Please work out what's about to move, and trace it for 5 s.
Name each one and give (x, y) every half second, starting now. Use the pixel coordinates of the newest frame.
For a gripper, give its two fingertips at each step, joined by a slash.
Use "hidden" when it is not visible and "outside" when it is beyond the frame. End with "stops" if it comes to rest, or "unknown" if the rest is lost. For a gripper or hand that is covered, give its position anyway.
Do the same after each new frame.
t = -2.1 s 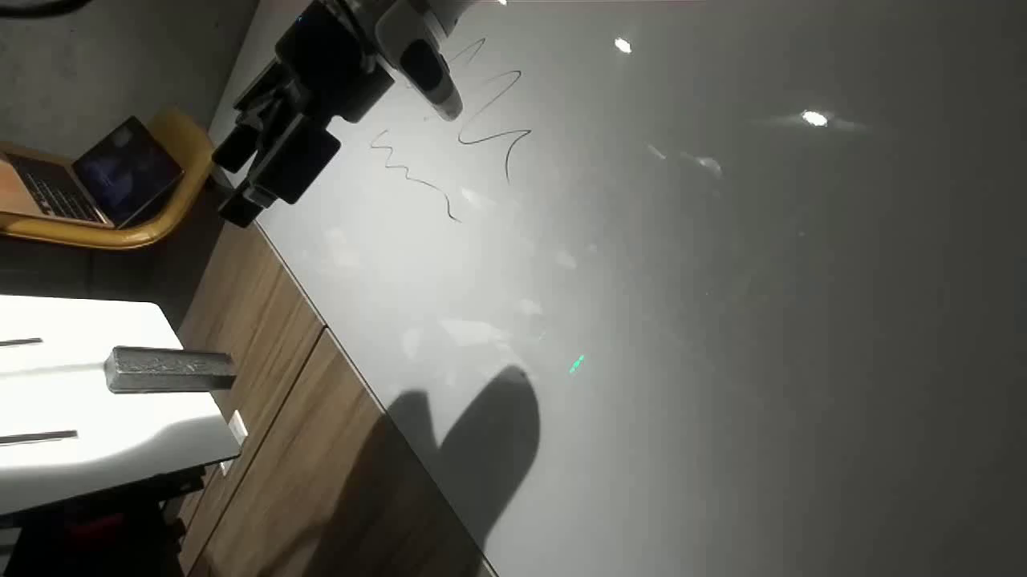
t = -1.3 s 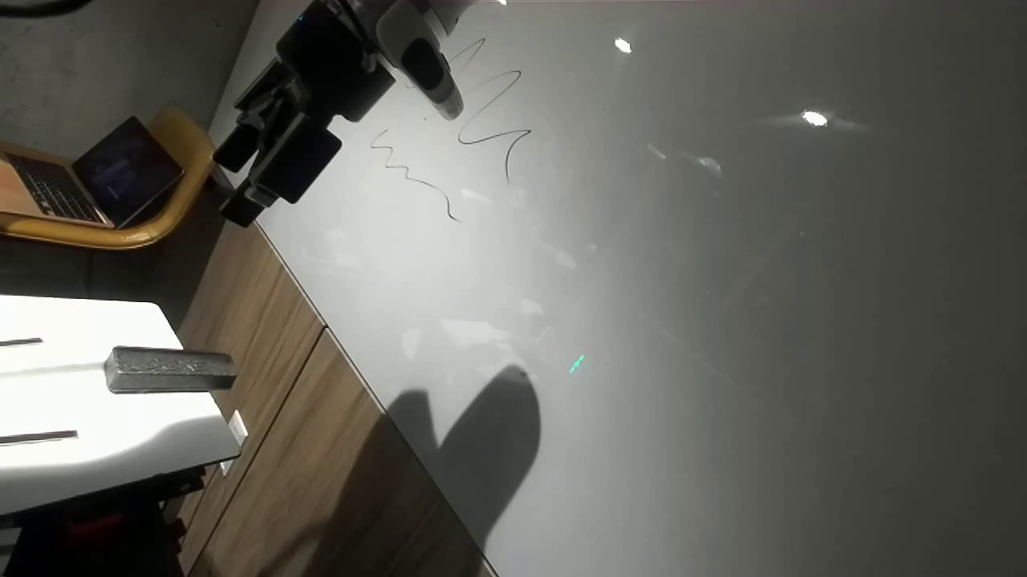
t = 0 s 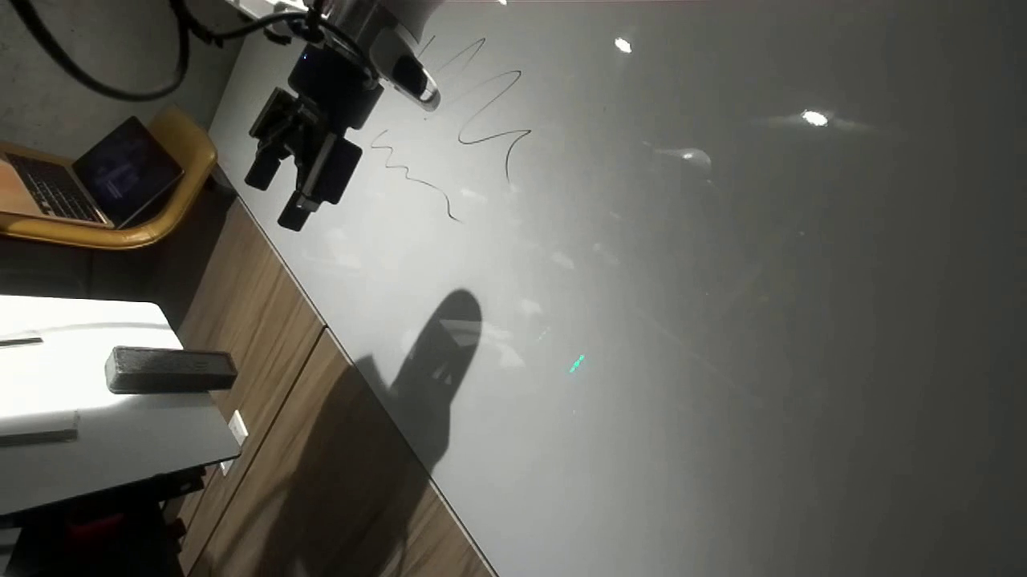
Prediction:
gripper: (287, 226)/(255, 190) (269, 274)/(242, 242) (205, 304)/(184, 270) (182, 344)/(165, 307) (187, 366)/(169, 327) (188, 373)/(169, 333) (193, 382)/(175, 342) (188, 380)/(179, 358) (189, 378)/(180, 358) (196, 387)/(177, 349) (183, 399)/(164, 358)

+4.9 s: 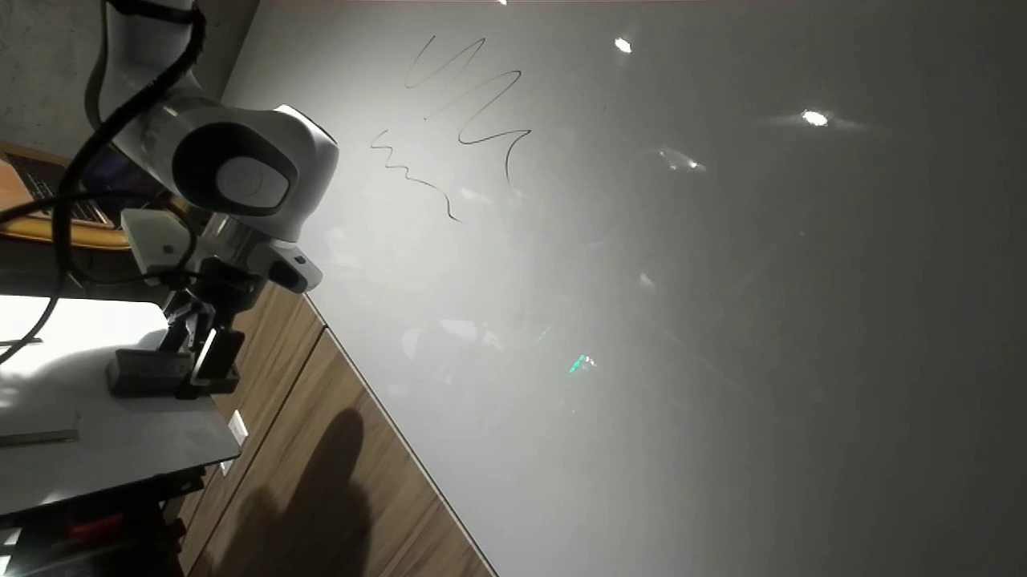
dark whiteboard eraser: (172, 373) (177, 361) (183, 349) (262, 270) (341, 191) (403, 125) (395, 110) (399, 81) (408, 50) (415, 45) (426, 46)
gripper: (185, 398)/(166, 357) (175, 388)/(162, 365) (189, 364)/(172, 344) (292, 262)/(268, 253) (382, 176)/(357, 174) (419, 127)/(395, 128) (406, 118)/(382, 120) (413, 84)/(390, 90) (422, 48)/(399, 56) (429, 42)/(407, 51) (441, 44)/(419, 53)

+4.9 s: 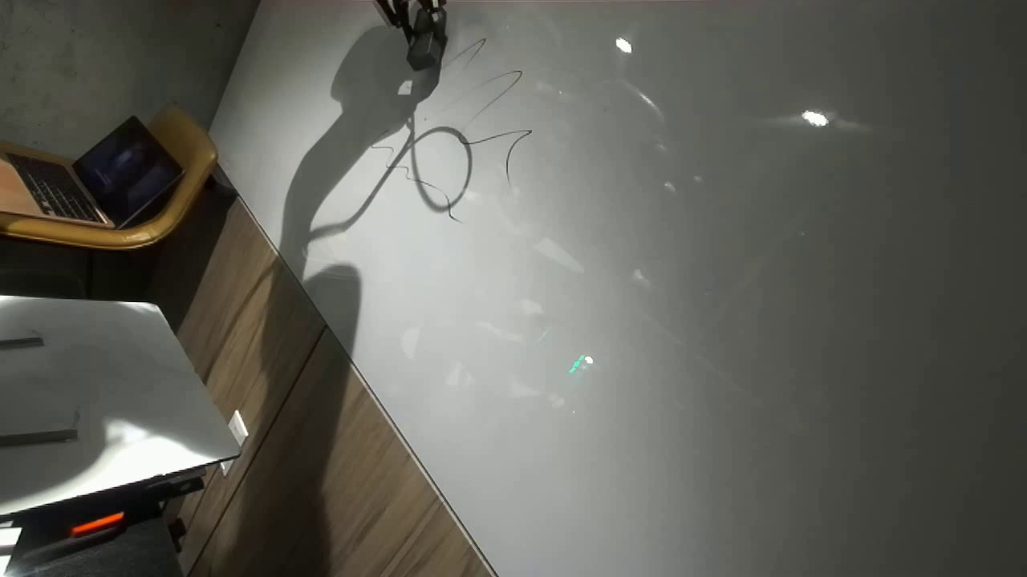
dark whiteboard eraser: (427, 42) (423, 72) (409, 87) (440, 80) (470, 73) (502, 67) (550, 69) (534, 78) (494, 91) (439, 102) (401, 101)
gripper: (440, 40)/(418, 49) (437, 70)/(415, 76) (423, 88)/(401, 92) (412, 96)/(390, 99) (443, 89)/(419, 94) (525, 61)/(499, 71) (587, 60)/(556, 71) (570, 80)/(541, 87) (528, 94)/(501, 99) (455, 105)/(432, 107) (417, 106)/(395, 107)

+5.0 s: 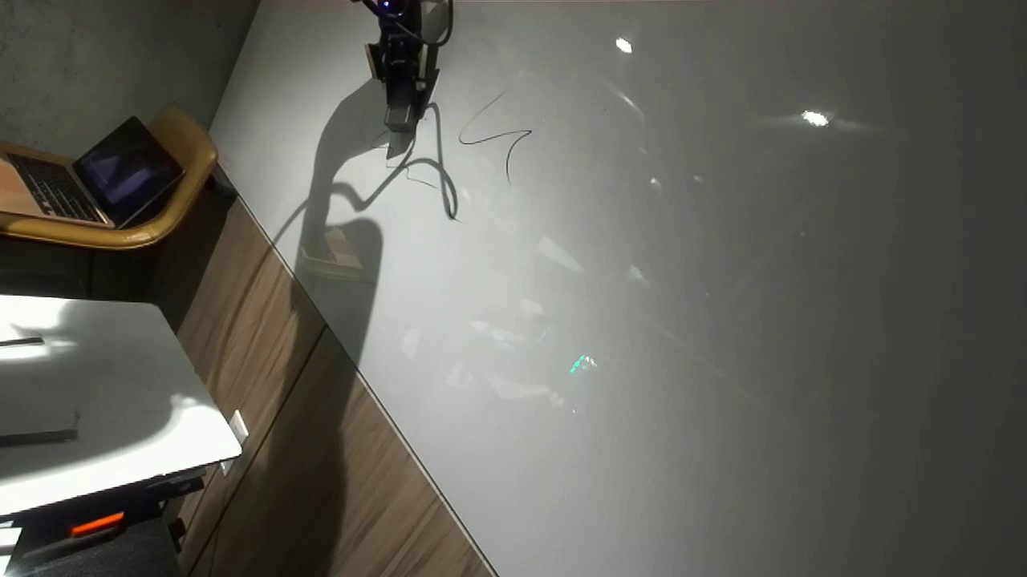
dark whiteboard eraser: (401, 101) (391, 83) (436, 48) (457, 45) (458, 65) (469, 91) (514, 136) (530, 151) (515, 139) (480, 125) (444, 111)
gripper: (417, 106)/(395, 107) (405, 90)/(382, 90) (452, 48)/(428, 51) (480, 37)/(454, 42) (471, 59)/(447, 61) (482, 97)/(457, 97) (537, 157)/(510, 155) (549, 166)/(522, 164) (531, 151)/(505, 148) (493, 131)/(469, 128) (456, 118)/(433, 114)

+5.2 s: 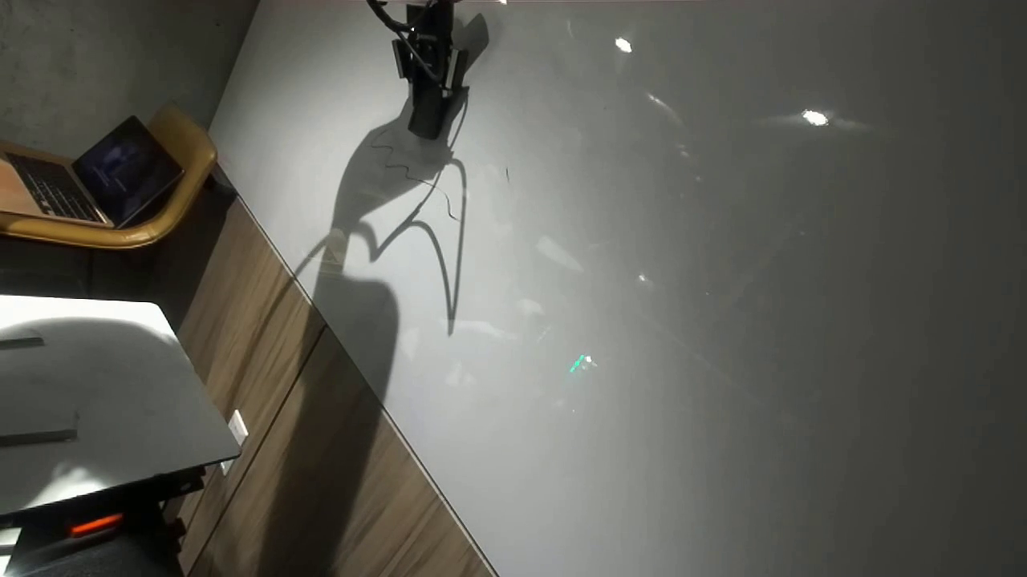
dark whiteboard eraser: (430, 106) (399, 102) (388, 111) (411, 123) (466, 142) (521, 160) (525, 163) (504, 157) (482, 163) (460, 175) (444, 175)
gripper: (443, 113)/(421, 109) (408, 108)/(387, 103) (396, 123)/(374, 118) (420, 125)/(398, 122) (498, 136)/(473, 135) (562, 181)/(535, 178) (533, 175)/(507, 171) (516, 171)/(491, 167) (498, 177)/(475, 171) (471, 193)/(449, 187) (461, 195)/(439, 188)

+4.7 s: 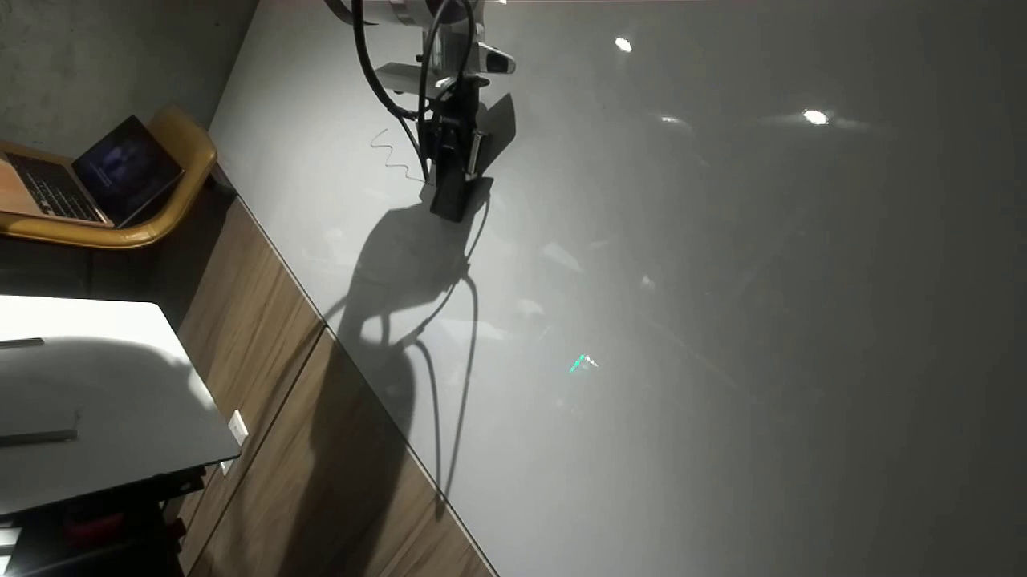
dark whiteboard eraser: (452, 180) (440, 173) (428, 167) (409, 156) (389, 146) (370, 136) (363, 135) (348, 135) (346, 138) (357, 143) (385, 155)
gripper: (466, 195)/(444, 188) (457, 193)/(436, 186) (440, 179)/(419, 173) (416, 166)/(395, 159) (396, 156)/(375, 150) (380, 147)/(359, 142) (375, 145)/(353, 141) (361, 143)/(339, 140) (359, 148)/(337, 145) (372, 151)/(350, 149) (403, 157)/(381, 156)

